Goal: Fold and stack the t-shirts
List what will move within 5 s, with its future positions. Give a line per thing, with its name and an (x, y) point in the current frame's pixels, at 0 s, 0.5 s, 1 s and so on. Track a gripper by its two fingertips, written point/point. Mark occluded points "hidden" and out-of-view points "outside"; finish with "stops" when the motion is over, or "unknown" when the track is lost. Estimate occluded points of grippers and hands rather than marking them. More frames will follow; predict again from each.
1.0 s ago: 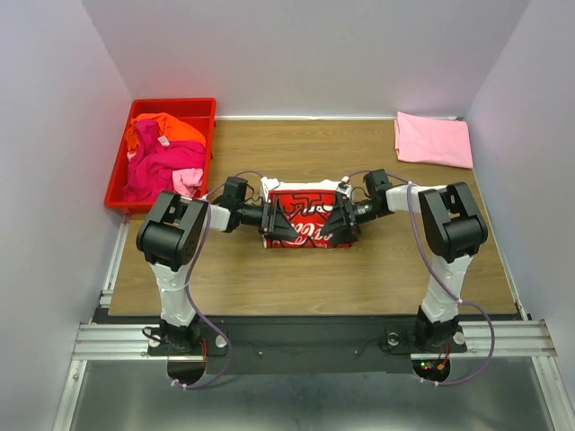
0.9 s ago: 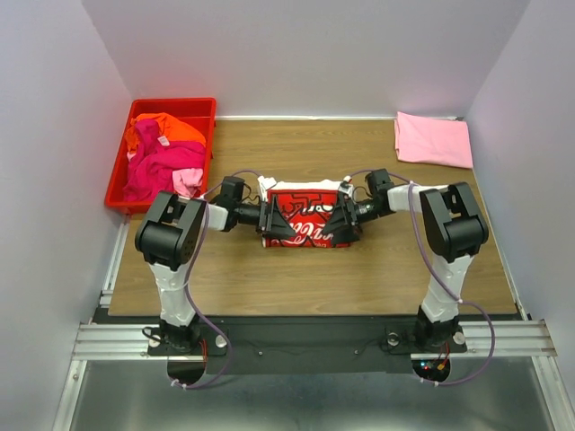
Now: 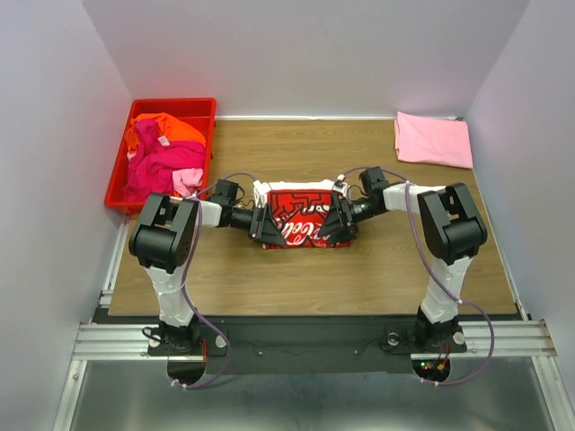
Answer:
red and white Coca-Cola t-shirt: (305, 215) (305, 215) (305, 215) (305, 215) (306, 215) (308, 215) (315, 216) (321, 214) (336, 198) (363, 163) (385, 133)
left gripper: (287, 242)/(277, 245) (293, 212)/(292, 227) (317, 220)/(314, 234) (338, 235)/(332, 246) (345, 233)/(338, 244) (346, 226)/(338, 237) (350, 216)/(340, 226) (352, 211)/(340, 223) (342, 205)/(328, 221) (320, 207)/(313, 226) (303, 208)/(301, 231)
right gripper: (318, 235)/(328, 242) (344, 213)/(360, 218) (353, 211)/(371, 220) (356, 213)/(375, 225) (354, 215)/(374, 229) (354, 201)/(368, 218) (359, 192)/(364, 212) (358, 185)/(362, 199) (358, 162)/(362, 169) (378, 121)/(382, 128) (393, 87)/(397, 94)

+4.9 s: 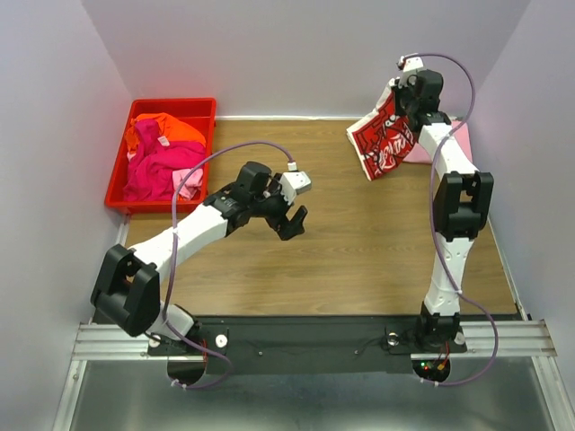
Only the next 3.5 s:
red and white Coca-Cola t-shirt: (385, 135) (393, 128) (414, 125) (414, 127) (425, 137) stops
left gripper: (304, 208)/(302, 231) (301, 208)/(300, 232) (300, 208)/(300, 232) (300, 209)/(299, 233) (299, 213)/(297, 237) (298, 215)/(296, 241) (288, 198)/(289, 226) (282, 187)/(285, 216)
right gripper: (394, 88)/(397, 95) (397, 82)/(401, 89) (416, 79)/(419, 86) (418, 84)/(422, 92) (436, 103)/(440, 110) (424, 114)/(433, 130) (432, 125)/(445, 132) (438, 127)/(453, 128)

